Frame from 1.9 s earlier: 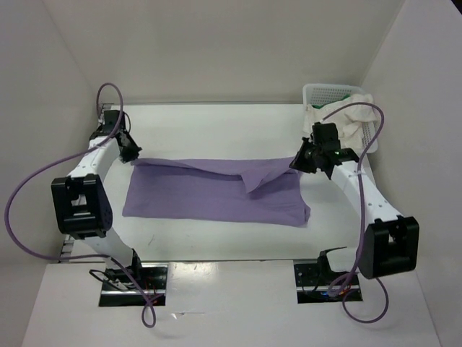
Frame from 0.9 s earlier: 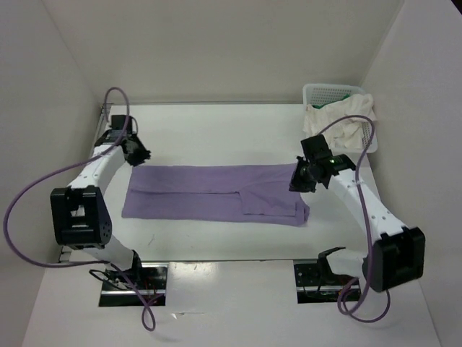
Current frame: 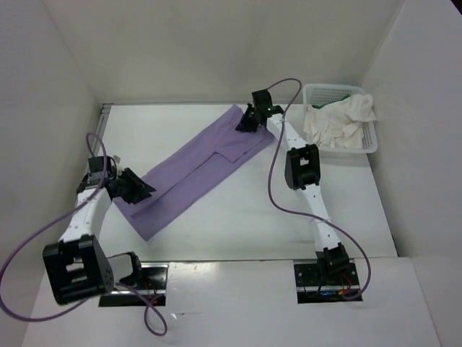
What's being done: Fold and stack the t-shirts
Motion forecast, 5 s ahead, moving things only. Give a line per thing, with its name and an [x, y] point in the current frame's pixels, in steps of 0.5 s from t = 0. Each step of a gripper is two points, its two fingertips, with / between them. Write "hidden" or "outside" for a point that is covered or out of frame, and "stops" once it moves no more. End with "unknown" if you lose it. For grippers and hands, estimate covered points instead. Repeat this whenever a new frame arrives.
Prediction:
purple t-shirt: [194, 172] [194, 172] [193, 172] [192, 168] [192, 166] [199, 166] [213, 168] [220, 170] [220, 170] [221, 172] [221, 177]
robot's left gripper: [151, 194]/[154, 190] [161, 175]/[162, 175] [166, 168]/[166, 168] [172, 170]/[173, 170] [161, 170]/[165, 168] [165, 175]/[169, 173] [191, 207]/[196, 206] [177, 220]/[186, 215] [177, 232]/[186, 225] [189, 233]/[189, 233] [191, 237]/[191, 237]
robot's right gripper: [236, 129]/[236, 129] [254, 121]/[254, 121] [257, 152]/[257, 152] [246, 132]/[252, 133] [190, 209]/[200, 211] [191, 205]/[191, 205] [238, 210]/[247, 213] [237, 229]/[247, 234] [243, 237]/[243, 237] [244, 233]/[256, 240] [242, 243]/[242, 243]

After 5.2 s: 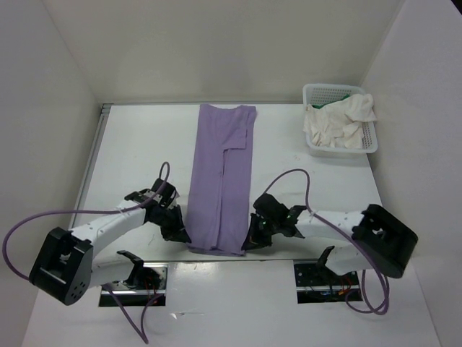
purple t-shirt: [221, 180] [224, 160] [224, 153] [224, 150] [224, 150] [224, 150] [224, 150] [224, 150] [223, 153] [222, 167] [224, 181]
robot's left gripper: [190, 241]/[190, 241] [198, 180]/[198, 180] [199, 151]/[201, 150] [197, 159]/[200, 156] [203, 187]/[205, 186] [201, 189]/[203, 188] [186, 185]/[193, 180] [191, 189]/[196, 186] [194, 189]/[194, 189] [192, 219]/[192, 219] [191, 179]/[191, 179]
robot's right gripper: [242, 248]/[242, 248] [248, 185]/[248, 185] [249, 157]/[249, 157] [252, 153]/[253, 154] [219, 168]/[219, 168] [223, 132]/[223, 132] [245, 172]/[245, 172] [246, 189]/[253, 192] [245, 193]/[246, 193] [250, 218]/[250, 218] [257, 184]/[257, 184]

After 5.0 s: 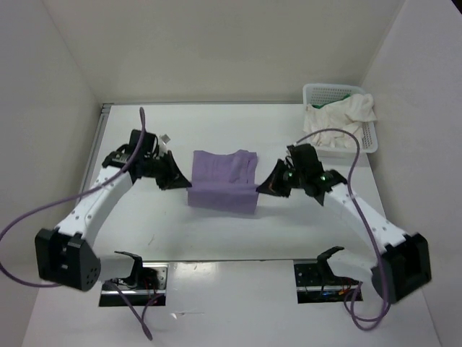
purple t-shirt: [224, 181] [224, 178] [224, 173] [224, 169] [224, 168] [223, 166] [211, 157] [117, 132] stops
robot's left gripper: [190, 185]/[190, 185] [196, 155]/[196, 155] [190, 142]/[194, 139] [203, 185]/[207, 182] [193, 185]/[205, 178] [190, 171]/[201, 164] [194, 147]/[194, 147] [116, 158]/[123, 140] [152, 157]/[159, 149] [216, 182]/[225, 180] [221, 189]/[231, 187]
robot's right gripper: [257, 189]/[257, 189] [250, 150]/[250, 150] [253, 142]/[255, 143] [223, 160]/[223, 160] [218, 146]/[218, 146] [227, 131]/[234, 134] [247, 139]/[254, 142] [248, 156]/[256, 159] [270, 130]/[274, 132] [318, 107]/[331, 117] [321, 111]/[330, 118]

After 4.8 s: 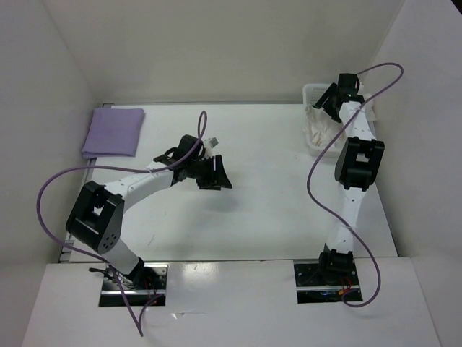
white t-shirt: [339, 122] [339, 122] [334, 101] [253, 129] [214, 173] [206, 198] [206, 198] [206, 195] [204, 169] [203, 132] [195, 122]
robot's left gripper: [221, 188]/[231, 186] [220, 189]/[231, 187] [216, 162]/[226, 159] [166, 138]/[174, 128] [155, 141]/[164, 130] [157, 191]/[167, 180] [156, 199]/[166, 189] [167, 195]/[167, 195] [153, 142]/[153, 142] [111, 81]/[111, 81] [80, 49]/[80, 49]
robot's right gripper: [319, 108]/[332, 117] [325, 115]/[325, 115] [343, 64]/[343, 64] [267, 49]/[267, 49] [270, 130]/[278, 137] [208, 185]/[216, 183] [203, 209]/[216, 204] [213, 197]/[213, 197] [258, 97]/[258, 97] [293, 74]/[293, 74] [319, 48]/[319, 48]

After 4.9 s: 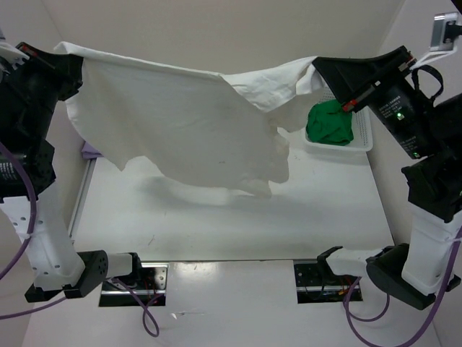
white t-shirt: [192, 117] [208, 143] [207, 151] [204, 152] [204, 152] [204, 155] [203, 152] [202, 151] [207, 161] stops
robot's left gripper: [77, 53]/[77, 53] [132, 84]/[132, 84] [157, 92]/[163, 89] [132, 154]/[146, 143] [123, 198]/[129, 187] [124, 201]/[125, 198] [124, 195]/[124, 195] [124, 193]/[124, 193] [121, 193]/[123, 188] [114, 195]/[116, 189] [113, 199]/[115, 194]
robot's right gripper: [314, 55]/[314, 55] [274, 30]/[274, 30] [266, 78]/[277, 84] [264, 163]/[264, 163] [263, 196]/[271, 201] [270, 182]/[270, 182] [274, 152]/[274, 152] [271, 164]/[271, 164] [271, 171]/[271, 171] [275, 152]/[281, 158] [273, 191]/[280, 196]

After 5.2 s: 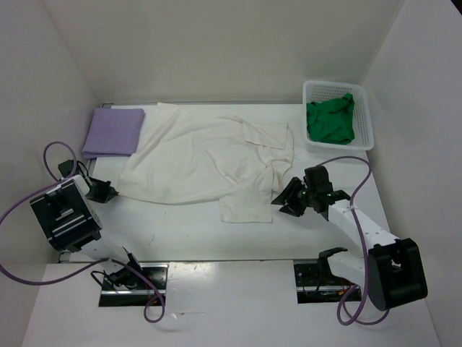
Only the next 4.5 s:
white t-shirt: [207, 160] [209, 160] [209, 160] [221, 148] [224, 135] [222, 128] [220, 120] [221, 66] [223, 132] [220, 154]
robot's left gripper: [116, 193]/[116, 193] [125, 182]/[125, 182] [125, 179]/[125, 179] [148, 150]/[148, 150] [96, 63]/[96, 63] [123, 69]/[123, 69] [139, 78]/[139, 78] [106, 41]/[106, 41] [134, 160]/[134, 160] [133, 189]/[133, 189]
robot's right gripper: [273, 202]/[279, 208] [270, 213]/[277, 218] [269, 219]/[269, 219] [281, 150]/[281, 150] [370, 64]/[370, 64] [299, 36]/[299, 36] [289, 51]/[289, 51] [334, 10]/[334, 10] [301, 170]/[301, 170] [291, 202]/[291, 202]

